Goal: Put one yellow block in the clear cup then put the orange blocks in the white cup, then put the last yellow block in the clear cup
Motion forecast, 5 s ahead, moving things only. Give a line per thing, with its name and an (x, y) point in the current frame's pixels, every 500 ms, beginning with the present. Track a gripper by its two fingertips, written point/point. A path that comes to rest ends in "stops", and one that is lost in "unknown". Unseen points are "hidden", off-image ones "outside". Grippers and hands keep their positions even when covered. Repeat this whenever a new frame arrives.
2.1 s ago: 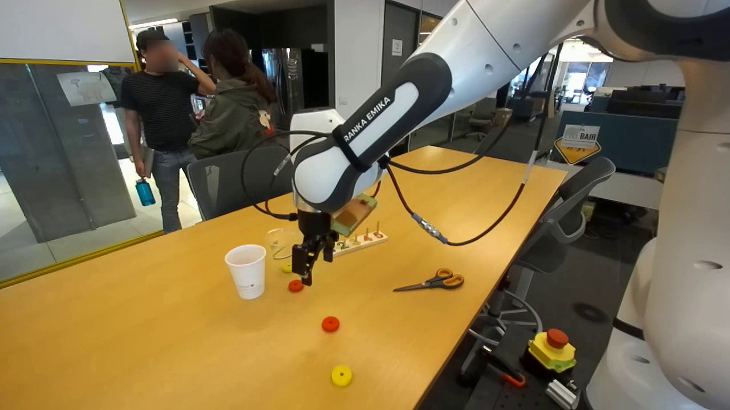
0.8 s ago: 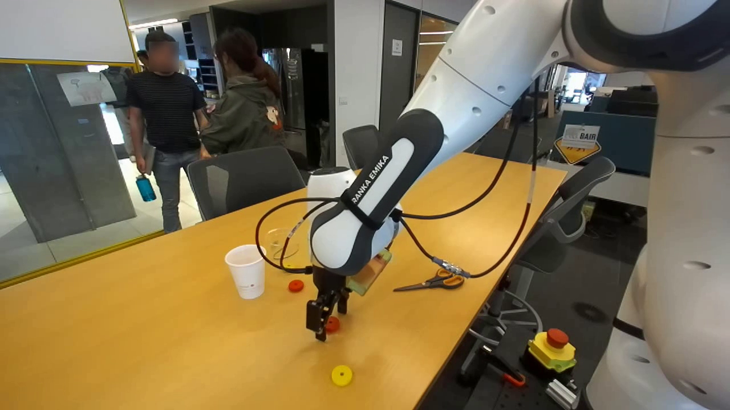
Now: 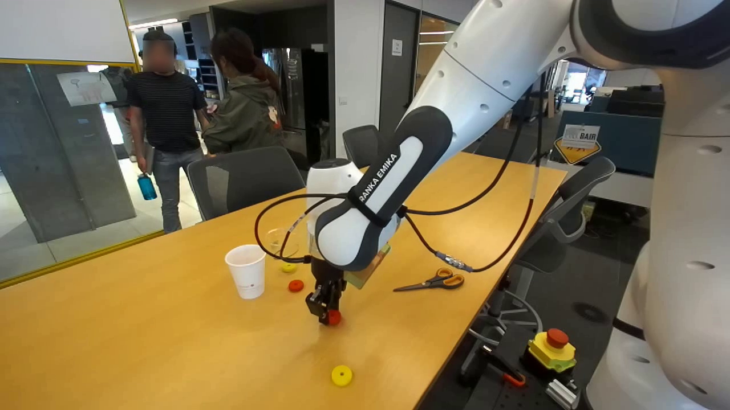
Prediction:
orange round block: (332, 318) (300, 284) (275, 269) (250, 256) hidden hidden hidden hidden hidden hidden hidden
gripper: (333, 310)/(324, 322) (303, 278)/(294, 289) (269, 255)/(260, 266) (252, 249)/(242, 260) (246, 248)/(236, 259) (256, 237)/(239, 259) (275, 237)/(265, 260) (299, 251)/(288, 273) (306, 263)/(286, 284) (306, 277)/(284, 297) (300, 273)/(276, 292)

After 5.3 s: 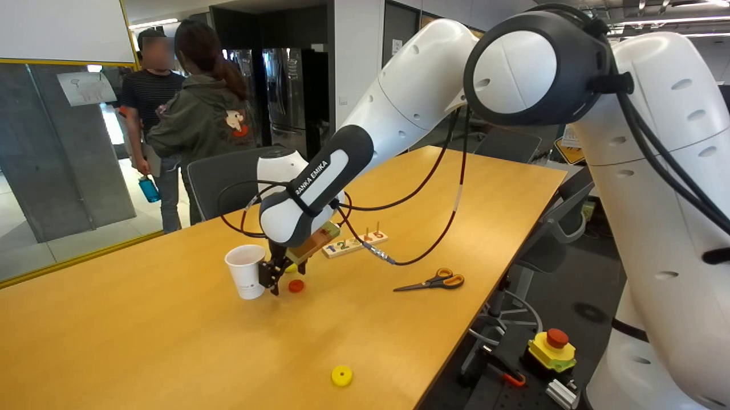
orange round block: (295, 286) (295, 286) (295, 286) (295, 286) (295, 286) (295, 287) (302, 274) (275, 256) (250, 251) (242, 255) (240, 257)
gripper: (301, 273)/(276, 292) (306, 270)/(282, 289) (311, 272)/(286, 290) (309, 274)/(284, 292) (304, 281)/(288, 293) (301, 284)/(290, 293) (311, 272)/(302, 281) (278, 250)/(270, 260) (254, 246)/(246, 255) (244, 252)/(236, 261) (249, 245)/(237, 259)

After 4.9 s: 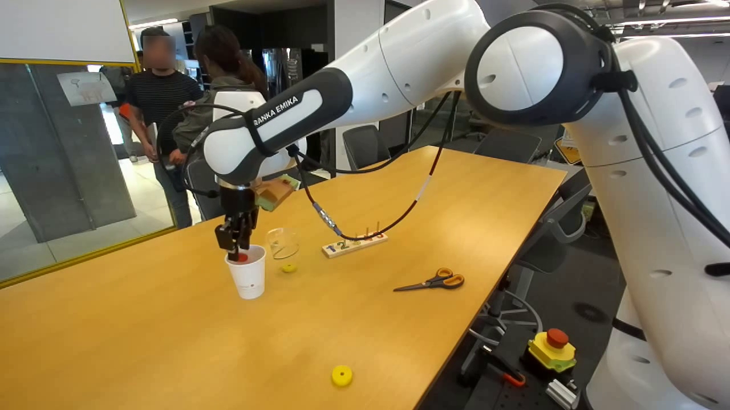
gripper: (245, 248)/(235, 259) (269, 237)/(253, 257) (308, 241)/(293, 262) (343, 278)/(327, 305) (371, 322)/(355, 358) (359, 344)/(342, 388) (348, 349)/(330, 395) (358, 354)/(340, 397) (356, 353)/(336, 395) (355, 356)/(336, 396) (350, 357)/(331, 395)

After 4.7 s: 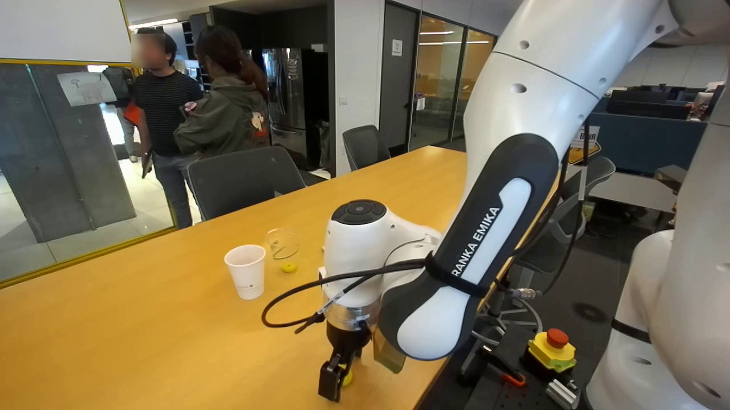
yellow round block: (341, 376) (341, 374) (341, 360) (330, 318) (302, 252) (289, 234) (283, 242) (282, 268) stops
gripper: (353, 356)/(333, 397) (346, 360)/(330, 391) (348, 357)/(339, 375) (330, 311)/(320, 325) (305, 246)/(294, 256) (292, 228)/(282, 236) (286, 228)/(276, 236) (293, 220)/(272, 236) (310, 207)/(287, 225) (348, 216)/(331, 237) (420, 208)/(421, 227)

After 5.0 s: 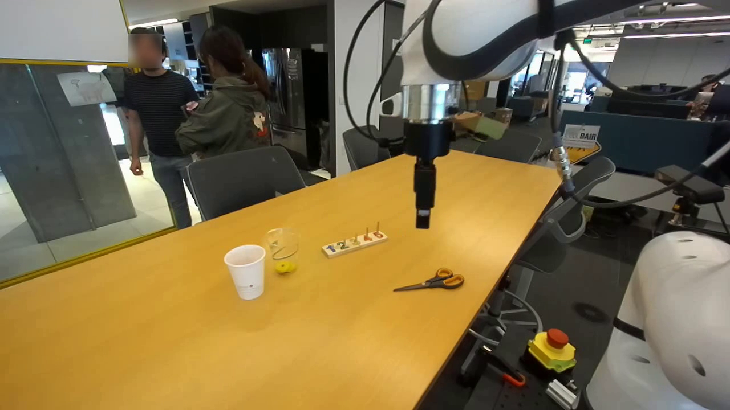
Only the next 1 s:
gripper: (420, 208)/(421, 227) (463, 178)/(461, 190) (480, 178)/(471, 189)

